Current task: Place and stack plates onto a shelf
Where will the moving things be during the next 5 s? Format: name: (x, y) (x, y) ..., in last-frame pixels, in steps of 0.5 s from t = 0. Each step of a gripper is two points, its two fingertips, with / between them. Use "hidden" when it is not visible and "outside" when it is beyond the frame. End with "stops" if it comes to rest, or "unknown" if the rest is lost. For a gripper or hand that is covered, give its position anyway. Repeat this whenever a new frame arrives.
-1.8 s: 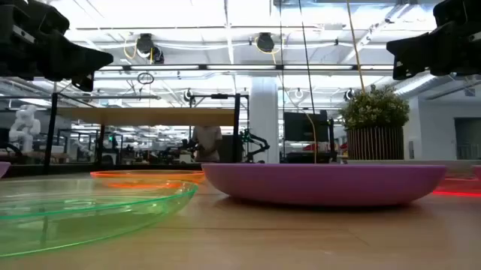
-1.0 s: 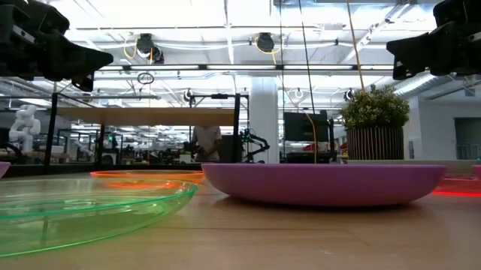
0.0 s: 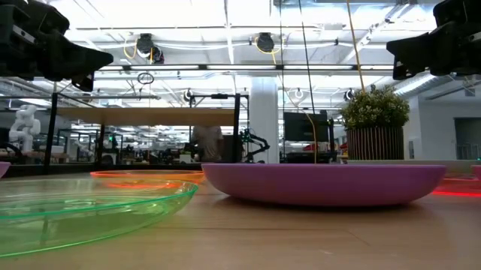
robot's right gripper: (388, 48)/(388, 48) (388, 48)/(388, 48) (388, 48)/(388, 48) (388, 48)/(388, 48) (388, 48)/(388, 48) (388, 48)/(388, 48) (388, 48)/(388, 48) (388, 48)/(388, 48) (388, 47)/(388, 47) (388, 37)/(388, 37) (378, 17)/(378, 17)

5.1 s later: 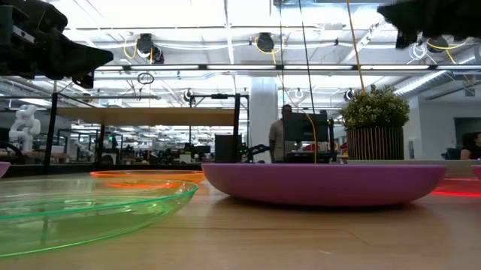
pale green opaque plate: (415, 169) (415, 169) (415, 169) (415, 169) (415, 169) (415, 169) (415, 169) (415, 169) (415, 169) (394, 155) (368, 137)
robot's left gripper: (113, 57)/(113, 57) (113, 57)/(113, 57) (117, 56)/(117, 56) outside outside (171, 4)/(171, 4) (182, 31)/(182, 31) stops
robot's right gripper: (377, 4)/(377, 4) outside outside outside (335, 39)/(335, 39) (346, 71)/(346, 71) (364, 100)/(364, 100) (377, 132)/(374, 132) (387, 160)/(382, 158) (392, 168)/(389, 165) (381, 153)/(380, 153)

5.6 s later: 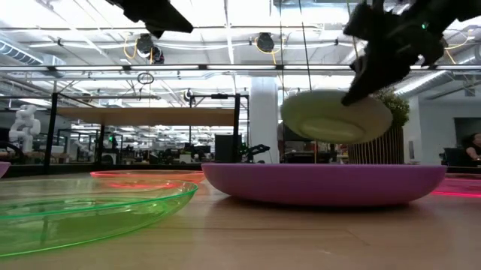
pale green opaque plate: (336, 116) (324, 88) (325, 66) (329, 72) (324, 69) (315, 61) (305, 52) (299, 32) (268, 20) (243, 25) (217, 50)
robot's left gripper: (194, 29)/(194, 29) (222, 39)/(219, 36) (256, 37)/(249, 38) (272, 50)/(258, 57) (260, 53)/(253, 56) (252, 56)/(251, 57) (257, 48)/(256, 48) (257, 38)/(256, 38) (237, 19)/(236, 19) (219, 20)/(219, 20) (206, 51)/(206, 51)
robot's right gripper: (344, 100)/(344, 100) (355, 64)/(355, 64) (381, 34)/(381, 34) (402, 44)/(402, 44) (399, 36)/(399, 36) (369, 6)/(360, 11) outside outside outside/(358, 1) (369, 15)/(361, 27) (372, 29)/(363, 39)

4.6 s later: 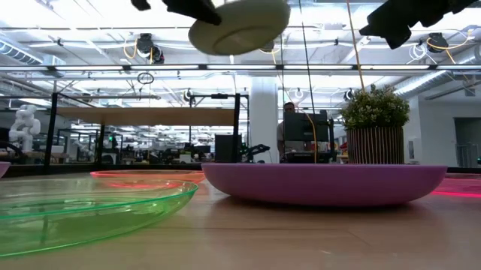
pale green opaque plate: (239, 26) (212, 56) (172, 63) (132, 76) (123, 96) (122, 100) stops
robot's left gripper: (219, 24)/(219, 24) (202, 52)/(202, 52) (175, 55)/(175, 55) (143, 72)/(143, 72) (136, 102)/(136, 102) (140, 103)/(141, 103) (138, 102)/(141, 104) (139, 94)/(144, 98) (146, 64)/(151, 64) (152, 49)/(155, 46) (158, 40)/(158, 36)
robot's right gripper: (370, 17)/(361, 29) (372, 29)/(363, 39) (371, 28)/(362, 38) (367, 20)/(358, 30) (364, 22)/(356, 30) (363, 23)/(355, 31) (363, 22)/(356, 31) (363, 24)/(355, 33) (337, 50)/(331, 53) (321, 124)/(315, 121) (323, 168)/(313, 160)

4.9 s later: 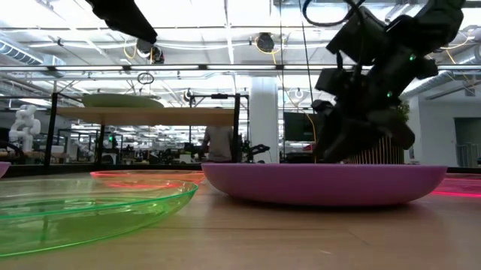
transparent green plate: hidden hidden hidden (296, 158) (281, 114) (268, 77) (259, 55) (240, 25) (217, 41) (199, 59) (196, 85)
robot's left gripper: (156, 41)/(157, 36) (162, 52)/(161, 49) (162, 52)/(162, 49) (162, 52)/(162, 49) (159, 49)/(157, 45) (157, 46)/(155, 41) (156, 47)/(154, 42) (157, 47)/(154, 42) (152, 46)/(147, 38) (142, 40)/(136, 27) (138, 35)/(131, 21)
robot's right gripper: (324, 163)/(314, 156) (324, 177)/(315, 170) (322, 176)/(322, 175) (312, 156)/(312, 156) (297, 108)/(297, 108) (285, 69)/(285, 69) (275, 44)/(275, 44) (253, 19)/(253, 19) (222, 32)/(222, 32) (201, 57)/(201, 57) (201, 83)/(201, 83)

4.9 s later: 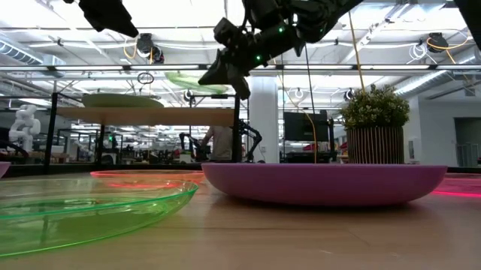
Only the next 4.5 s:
transparent green plate: (196, 83) (196, 94) (198, 102) stops
robot's left gripper: (138, 35)/(131, 21) (139, 35)/(131, 21) (138, 36)/(130, 23) (138, 36)/(130, 23) (138, 36)/(130, 23) (137, 34)/(129, 21) (111, 19)/outside outside outside outside
robot's right gripper: (200, 81)/(200, 80) (200, 88)/(200, 88) (203, 98)/(203, 96) (203, 95)/(204, 90) (208, 94)/(210, 88) (225, 31)/(228, 30) (307, 8)/(306, 13) outside/(333, 6) outside/(340, 1) outside

